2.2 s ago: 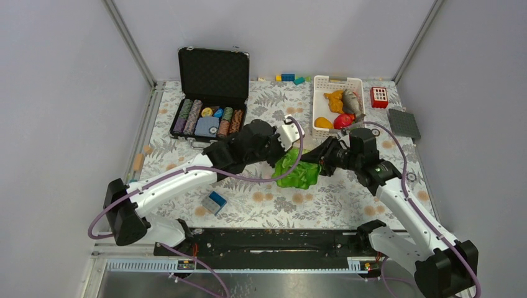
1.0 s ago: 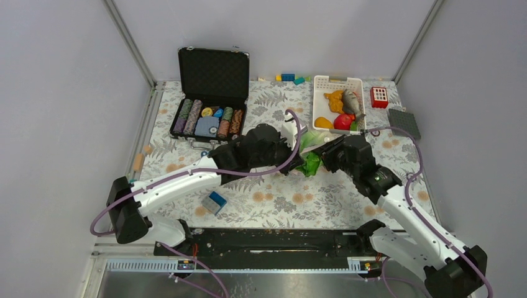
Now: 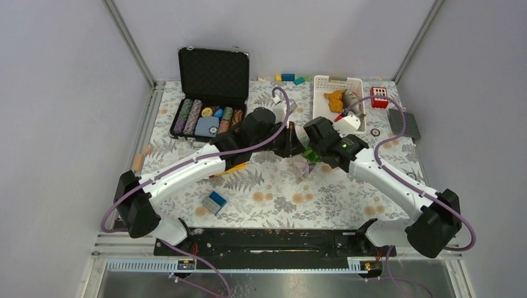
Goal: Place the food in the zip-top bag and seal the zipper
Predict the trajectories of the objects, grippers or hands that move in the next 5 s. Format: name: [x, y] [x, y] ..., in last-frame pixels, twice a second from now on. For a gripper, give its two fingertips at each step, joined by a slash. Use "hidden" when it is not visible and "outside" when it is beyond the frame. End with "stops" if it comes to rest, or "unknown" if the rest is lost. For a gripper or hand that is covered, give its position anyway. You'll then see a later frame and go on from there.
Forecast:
green toy lettuce: [313, 151] [315, 154] [313, 154] [308, 153] [296, 152] [284, 150] [275, 150] [270, 151] [266, 148] stops
clear zip-top bag: [304, 158] [303, 160] [301, 163] [298, 160] [290, 154] [283, 148] [277, 144] [272, 143] stops
robot's left gripper: [305, 150]/[306, 150] [309, 145]/[309, 145] [305, 145]/[305, 145] [303, 145]/[303, 145] [287, 132]/[288, 132] [250, 121]/[251, 121] [258, 128]/[258, 128] [254, 123]/[254, 123] [253, 118]/[253, 118] [250, 112]/[250, 112] [264, 124]/[264, 124]
robot's right gripper: [316, 139]/[325, 146] [313, 136]/[331, 146] [318, 137]/[338, 143] [329, 161]/[339, 164] [307, 142]/[307, 142] [305, 130]/[305, 130] [288, 139]/[301, 140] [322, 114]/[343, 123] [336, 113]/[357, 122] [334, 115]/[354, 124] [334, 120]/[351, 129]

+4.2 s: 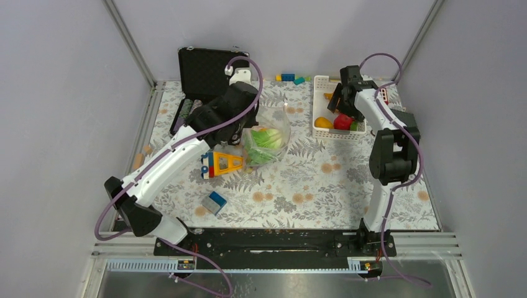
red toy tomato: [343, 122] [344, 119] [345, 116] [346, 114] [306, 125] [279, 139] [277, 154] stops
robot's left gripper: [250, 114]/[250, 114] [257, 117]/[257, 117] [266, 124]/[266, 124] [269, 128]/[269, 128] [267, 129]/[267, 129] [265, 131]/[265, 131] [265, 129]/[265, 129] [262, 129]/[263, 129] [265, 130]/[265, 130] stops
robot's right gripper: [336, 112]/[356, 120] [334, 119]/[352, 128] [334, 119]/[348, 127] [338, 108]/[354, 116] [290, 128]/[304, 125] [273, 137]/[292, 134] [277, 134]/[298, 131] [318, 96]/[342, 97] [329, 92]/[351, 90] [338, 98]/[358, 99] [336, 107]/[355, 108]

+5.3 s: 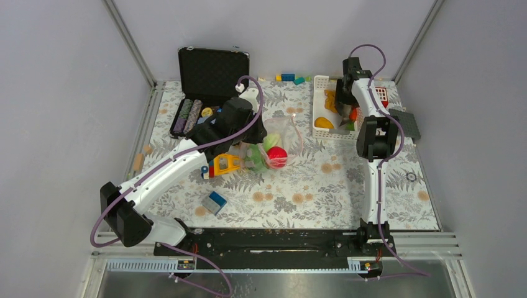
green toy lettuce: [263, 152] [263, 152] [263, 152] [263, 152] [263, 151] [263, 154] [265, 158] [267, 162] stops
clear zip-top bag: [273, 144] [273, 144] [273, 144] [273, 144] [273, 144] [273, 147] [275, 152] [277, 158] stops
red toy tomato: [277, 156] [277, 156] [277, 156] [277, 156] [277, 156] [276, 160] [281, 162] [285, 164] stops
grey toy fish: [344, 108] [343, 108] [344, 107] [336, 112] [316, 130] [296, 160] [291, 156] [288, 151] [285, 153] stops
robot's left gripper: [265, 132]/[266, 132] [265, 132]/[266, 132] [266, 132]/[266, 132] [266, 132]/[266, 132] [265, 131]/[266, 131] [268, 135]/[269, 136] [274, 142]/[275, 142] [281, 149]/[281, 149] [283, 151]/[283, 151] [280, 149]/[280, 149] [275, 141]/[276, 141]
robot's right gripper: [340, 107]/[352, 108] [342, 108]/[346, 108] [345, 107]/[350, 108] [347, 106]/[351, 107] [320, 130]/[323, 131] [299, 158]/[301, 160] [292, 149]/[295, 152] [290, 144]/[293, 147] [286, 147]/[289, 149] [280, 139]/[297, 144] [288, 132]/[312, 133]

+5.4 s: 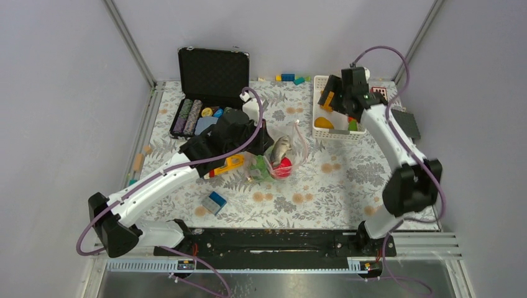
green toy lettuce: [263, 164] [263, 164] [264, 164] [265, 164] [264, 163] [263, 163] [263, 163] [267, 168] [274, 174] stops
clear zip-top bag: [278, 155] [278, 155] [278, 156] [278, 157] [276, 157] [274, 157] [274, 159] [277, 164] stops
red toy tomato: [282, 168] [282, 168] [282, 170] [283, 171] [283, 170] [283, 170] [284, 170] [290, 170] stops
grey toy fish: [281, 151] [281, 151] [283, 153] [284, 154] [285, 153] [285, 153] [283, 155] [286, 157] [290, 160] [289, 159] [287, 157]
yellow-orange toy mango: [324, 123] [324, 123] [325, 123] [323, 127] [318, 133] [313, 139] [300, 151] stops
robot's left gripper: [273, 141]/[273, 141] [273, 141]/[273, 141] [275, 142]/[275, 142] [276, 143]/[276, 144] [276, 141]/[276, 141] [277, 138]/[278, 138] [281, 140]/[281, 140] [289, 147]/[289, 147] [295, 150]/[295, 150] [288, 145]/[289, 145] [285, 144]/[286, 144]
robot's right gripper: [322, 102]/[343, 110] [319, 111]/[337, 119] [317, 121]/[334, 129] [319, 122]/[332, 128] [327, 112]/[341, 118] [324, 114]/[337, 121] [286, 139]/[299, 141] [292, 137]/[307, 144] [291, 131]/[307, 139] [292, 130]/[314, 138] [313, 149]/[333, 153]

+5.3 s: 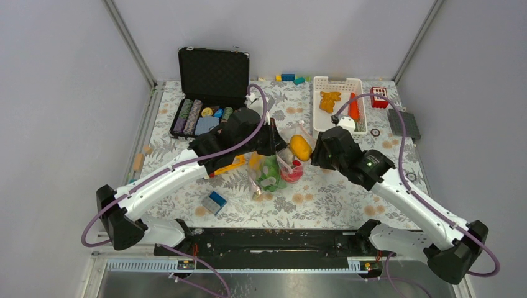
green toy lettuce: [269, 173] [275, 173] [280, 174] [280, 172] [270, 164] [260, 156] [254, 151] [254, 150] [254, 148] [254, 144] [253, 142]
clear zip-top bag: [281, 163] [283, 161] [286, 160] [285, 157] [279, 152] [273, 148] [269, 145] [270, 144] [270, 139] [269, 135] [268, 134]
red toy tomato: [291, 171] [291, 167] [290, 164] [287, 161] [280, 159] [273, 157] [270, 155] [271, 155] [272, 151] [271, 147] [270, 146]
grey toy fish: [286, 156] [284, 152] [281, 148] [279, 144] [277, 141] [274, 138] [273, 135] [274, 134] [273, 130] [271, 125] [269, 124]
yellow-orange toy mango: [301, 147] [298, 145] [296, 142] [293, 140] [289, 141] [286, 141] [284, 141] [285, 141] [284, 135] [283, 130] [282, 129]
orange toy fried chicken: [330, 100] [330, 100] [330, 100] [330, 100] [330, 100] [330, 100] [330, 101] [329, 101] [326, 101] [320, 97] [319, 94]
orange toy carrot: [354, 112] [354, 112] [354, 112] [354, 112] [354, 112] [354, 112] [354, 112] [354, 112] [354, 112] [349, 109] [345, 106]
robot's left gripper: [286, 144]/[286, 144] [280, 138]/[281, 138] [270, 129]/[270, 129] [270, 133]/[270, 133] [265, 127]/[266, 127] [261, 120]/[261, 120] [263, 119]/[263, 119] [263, 116]/[263, 116] [260, 112]/[260, 112] [258, 108]/[258, 108] [257, 107]/[257, 107]
robot's right gripper: [312, 156]/[323, 157] [311, 146]/[311, 146] [302, 137]/[302, 137] [309, 138]/[309, 138] [313, 138]/[321, 138] [318, 109]/[342, 114] [323, 91]/[341, 103] [324, 93]/[338, 106] [319, 93]/[330, 106] [315, 88]/[322, 99] [311, 87]/[316, 95]

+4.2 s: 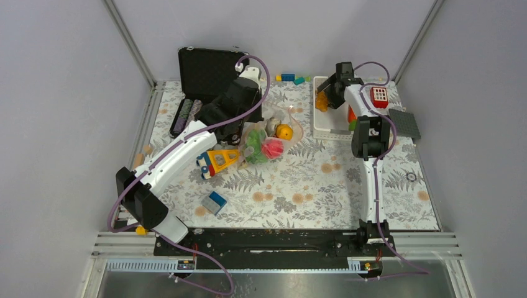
green toy lettuce: [254, 146] [253, 142] [253, 142] [253, 143] [253, 146] [254, 148] [255, 151] [256, 154] stops
clear zip-top bag: [270, 137] [268, 134] [268, 134] [268, 135] [268, 139] [267, 144] [267, 147] [269, 148] [271, 151] stops
red toy tomato: [273, 148] [270, 146] [270, 146] [270, 147] [269, 152] [267, 155] [267, 157] [270, 158] [272, 162] [270, 166] [268, 167]
grey toy fish: [273, 127] [269, 124] [269, 124] [269, 126] [269, 133] [267, 139] [266, 145] hidden [279, 153] stops
yellow-orange toy mango: [284, 132] [282, 129] [282, 129] [282, 130] [282, 136] [281, 142] [280, 147] hidden [287, 153] [286, 156] [284, 158]
orange toy fried chicken: [324, 100] [316, 95] [322, 93] [323, 92] [300, 94] [276, 118] [274, 135] [275, 137] [272, 144] stops
orange toy carrot: [354, 112] [345, 106] [345, 106] [345, 106] [345, 106] hidden [345, 106] stops
robot's left gripper: [259, 110]/[260, 110] [257, 108]/[257, 108] [257, 107]/[257, 108] [258, 108]/[258, 108] [258, 116]/[258, 116] [256, 124]/[256, 125] [264, 131]/[264, 131] [268, 134]/[268, 134] [271, 139]/[271, 139] [267, 137]/[268, 137] [265, 135]/[266, 135]
robot's right gripper: [318, 93]/[328, 105] [313, 87]/[319, 97] [311, 91]/[313, 95] [324, 93]/[326, 96] [288, 110]/[291, 109] [271, 144]/[274, 142] [274, 145]/[278, 144] [268, 142]/[272, 143] [267, 140]/[275, 143] [268, 141]/[283, 143] [301, 120]/[326, 122]

